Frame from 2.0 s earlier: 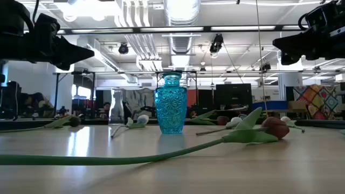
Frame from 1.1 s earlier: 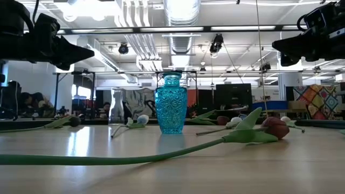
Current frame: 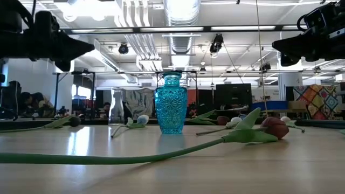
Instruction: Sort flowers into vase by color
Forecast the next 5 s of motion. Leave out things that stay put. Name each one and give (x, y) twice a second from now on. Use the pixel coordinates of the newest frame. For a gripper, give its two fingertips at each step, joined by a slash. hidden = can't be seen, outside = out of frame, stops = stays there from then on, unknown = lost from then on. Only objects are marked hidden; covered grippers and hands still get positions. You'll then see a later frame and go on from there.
robot's left gripper: (94, 47)/(94, 47) (91, 25)/(91, 25) (96, 27)/(96, 27) (94, 25)/(94, 25) (96, 34)/(96, 34) (96, 24)/(96, 24) (118, 29)/(118, 29) (134, 61)/(134, 61) (130, 95)/(130, 95) (128, 119)/(133, 118) (135, 129)/(141, 129)

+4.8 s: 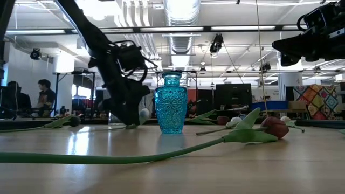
bluish-white tulip: (126, 124) (125, 122) (127, 98) (129, 68) (132, 38) (129, 39) (125, 47) (122, 54) (122, 65) (122, 69) (116, 70)
robot's left gripper: (132, 127)/(138, 126) (137, 127)/(137, 127) (150, 83)/(150, 83) (147, 35)/(147, 34) (139, 20)/(139, 20) (127, 20)/(127, 19) (125, 26)/(125, 26) (125, 43)/(125, 43) (127, 57)/(128, 57) (125, 63)/(127, 63) (117, 60)/(120, 60)

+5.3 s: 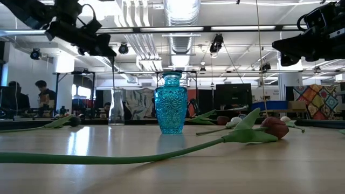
bluish-white tulip: (113, 71) (115, 74) (113, 76) (112, 78) (112, 79) (111, 80) (111, 80) (110, 80) (109, 80) (109, 80) (106, 80)
robot's left gripper: (112, 55)/(116, 55) (115, 59)/(119, 59) (107, 62)/(113, 63) (100, 57)/(106, 59) (103, 68)/(110, 69) (97, 71)/(103, 73) (92, 59)/(97, 59) (101, 77)/(101, 76) (69, 96)/(69, 96) (57, 115)/(63, 117) (57, 125)/(62, 128)

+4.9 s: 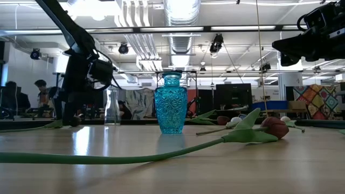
bluish-white tulip: (107, 80) (101, 80) stops
dark red tulip: (50, 126) (51, 125) (52, 115) (80, 88) (113, 56) (141, 28) (147, 17) (155, 8) (164, 15) (172, 30) (174, 45)
clear glass vase: (112, 107) (105, 107) stops
robot's left gripper: (59, 123)/(64, 126) (61, 125)/(63, 126) (68, 113)/(68, 113) (79, 91)/(79, 91) (116, 51)/(116, 51) outside outside outside outside outside (176, 22)/(176, 22)

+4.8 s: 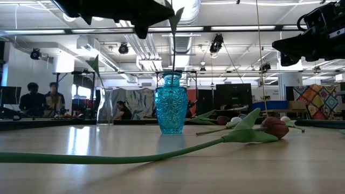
dark red tulip: (174, 39) (174, 53) (175, 60) (186, 63) stops
cream tulip: (291, 124) (291, 124) (291, 124) (291, 124) (291, 124) (291, 124) (291, 124) (291, 124) (290, 124) (287, 120) (278, 103)
robot's left gripper: (174, 15)/(174, 15) (175, 30)/(175, 29) (171, 43)/(171, 38) (155, 46)/(155, 41) (133, 44)/(131, 41) (131, 46)/(130, 44) (131, 47)/(130, 44) (129, 52)/(129, 50) (124, 51)/(123, 49) (123, 54)/(122, 51) (119, 46)/(118, 43)
robot's right gripper: (273, 49)/(273, 49) (273, 49)/(273, 49) (273, 49)/(273, 49) (274, 49)/(273, 49) (273, 36)/(273, 36) (262, 60)/(262, 60) (268, 86)/(274, 88) (277, 103)/(285, 102) (287, 119)/(294, 118) (288, 121)/(288, 120) (268, 95)/(268, 95)

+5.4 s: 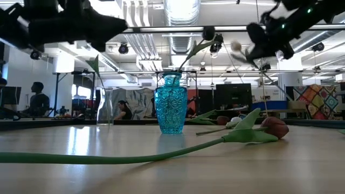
cream tulip: (258, 67) (239, 45) (221, 22) (200, 12) (176, 10) (169, 10) (167, 10) (147, 19) (128, 28) (125, 39) (122, 47)
robot's left gripper: (128, 26)/(127, 23) outside outside outside outside outside outside outside (134, 13)/(134, 13) (128, 31)/(128, 31) (127, 45)/(127, 45)
robot's right gripper: (248, 55)/(248, 55) (234, 13)/(234, 13) outside outside outside outside outside outside outside outside outside

